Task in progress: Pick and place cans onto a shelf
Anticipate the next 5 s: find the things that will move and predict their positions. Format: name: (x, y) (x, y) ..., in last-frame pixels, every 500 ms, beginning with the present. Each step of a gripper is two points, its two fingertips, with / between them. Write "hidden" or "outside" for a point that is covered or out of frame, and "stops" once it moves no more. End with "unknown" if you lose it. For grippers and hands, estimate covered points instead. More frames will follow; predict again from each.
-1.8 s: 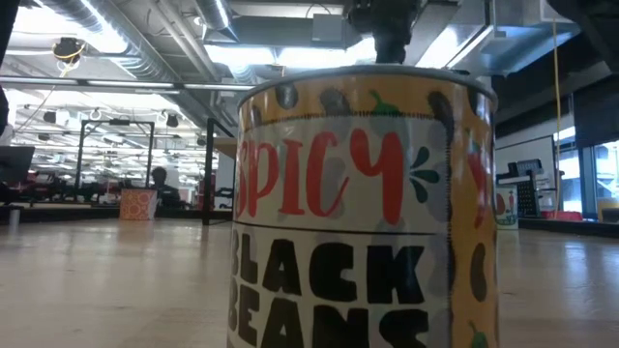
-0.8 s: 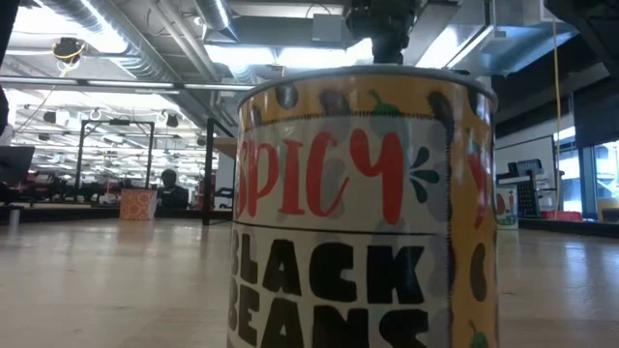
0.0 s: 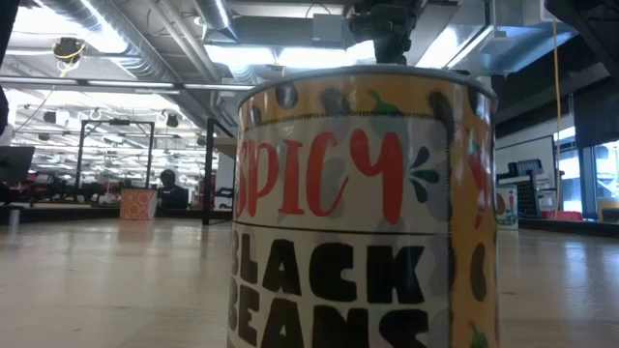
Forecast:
robot's left gripper: outside outside outside outside outside outside outside outside outside (398, 48)/(398, 48) (402, 89)/(402, 89)
robot's right gripper: (376, 92)/(377, 92) (376, 91)/(377, 92) (383, 107)/(383, 107) (384, 110)/(384, 110) (382, 109)/(382, 109) (381, 107)/(381, 107) (378, 106)/(378, 108) (376, 73)/(377, 74) outside outside outside

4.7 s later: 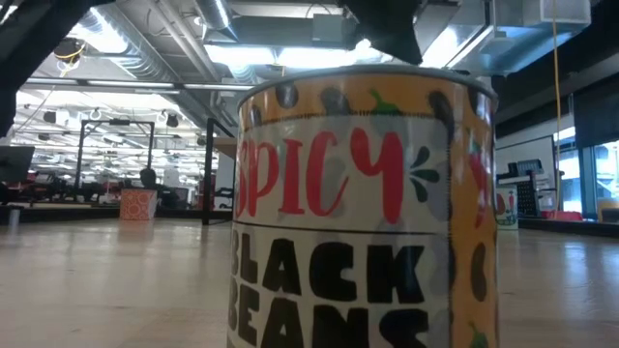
robot's left gripper: (419, 65)/(419, 65) (395, 91)/(395, 91) (379, 98)/(379, 98) (365, 105)/(365, 105) (381, 43)/(381, 43) outside (311, 2)/(311, 2) outside stops
robot's right gripper: outside outside outside outside outside (430, 13)/(430, 13) (392, 79)/(392, 79) (382, 126)/(382, 126) (370, 121)/(370, 121) (351, 127)/(351, 127) (337, 119)/(338, 120)

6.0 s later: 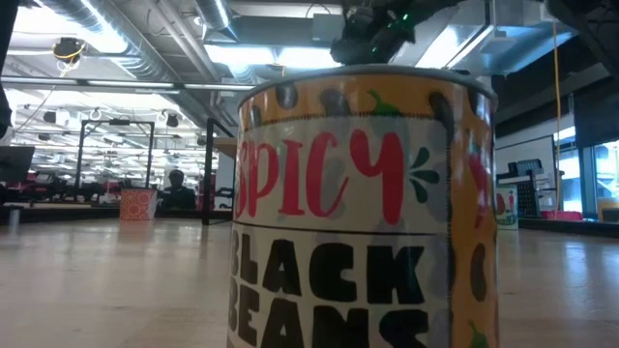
robot's right gripper: (332, 112)/(332, 112) (376, 56)/(376, 56) (408, 28)/(409, 30) (443, 52)/(447, 56) (469, 124)/(476, 125) (472, 158)/(480, 158) (480, 175)/(489, 175) (476, 185)/(486, 185) (481, 197)/(490, 197) (484, 204)/(491, 203) (487, 204)/(487, 204)

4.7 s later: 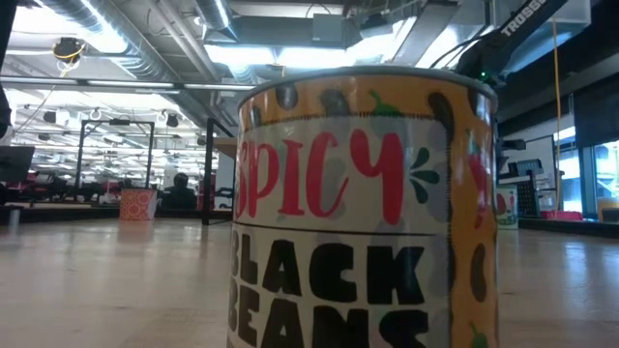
small pale green can with vegetable pictures: (502, 208) (495, 195) (490, 164) (478, 109) (458, 71) (422, 63) (390, 61) (377, 75) hidden hidden hidden
robot's right gripper: (486, 204)/(488, 204) (480, 197)/(480, 197) (485, 165)/(485, 164) (471, 102)/(471, 102) (454, 60)/(454, 60) (419, 56)/(420, 56) (386, 55)/(386, 55) (377, 71)/(377, 72) (377, 103)/(377, 104) (381, 112)/(381, 112) (368, 123)/(368, 123)

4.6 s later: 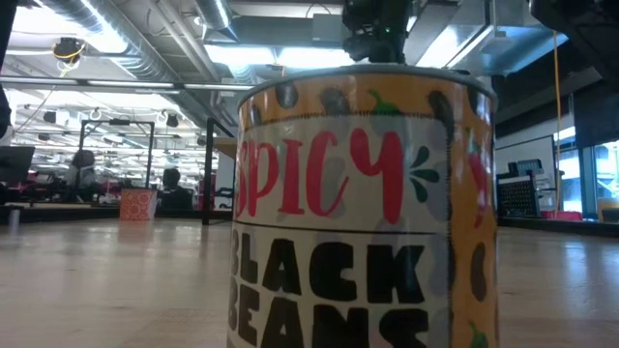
robot's right gripper: (379, 111)/(379, 111) (367, 126)/(367, 126) (362, 126)/(363, 126) (361, 122)/(362, 122) (371, 88)/(373, 89) outside outside outside outside outside outside

